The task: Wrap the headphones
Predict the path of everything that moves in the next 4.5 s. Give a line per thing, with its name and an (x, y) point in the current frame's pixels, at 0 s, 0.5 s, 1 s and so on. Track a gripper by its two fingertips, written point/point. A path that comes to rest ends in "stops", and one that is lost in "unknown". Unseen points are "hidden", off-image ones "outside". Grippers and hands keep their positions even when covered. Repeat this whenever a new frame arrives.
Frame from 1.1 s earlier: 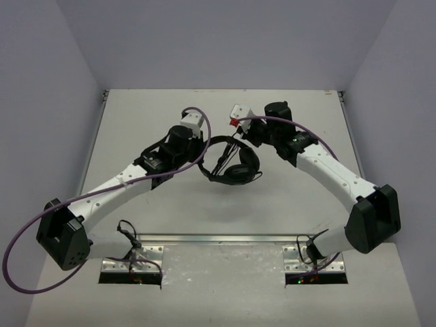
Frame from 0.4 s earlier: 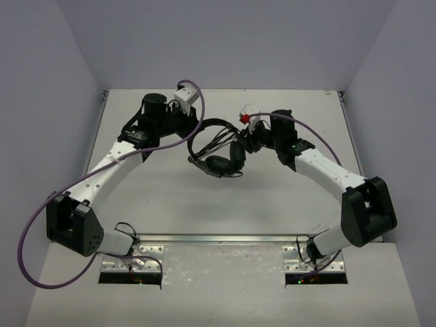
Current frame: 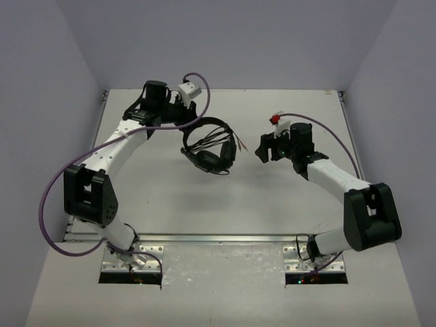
black headphones with cable: (210, 146) (221, 179) (231, 211) stops
robot's left gripper: (202, 124)/(203, 124) (224, 158)/(225, 158) (235, 188)/(235, 189) (237, 186)/(237, 187) (235, 180)/(238, 191) (224, 167)/(233, 183) (110, 121)/(140, 113) (94, 165)/(121, 153) (99, 167)/(125, 154) (102, 167)/(128, 155)
robot's right gripper: (256, 151)/(268, 145) (279, 146)/(302, 145) (276, 166)/(297, 162) (272, 173)/(292, 168) (272, 174)/(292, 168) (274, 173)/(294, 167) (293, 168)/(318, 169) (305, 174)/(333, 174) (303, 176)/(330, 176) (301, 178)/(328, 178)

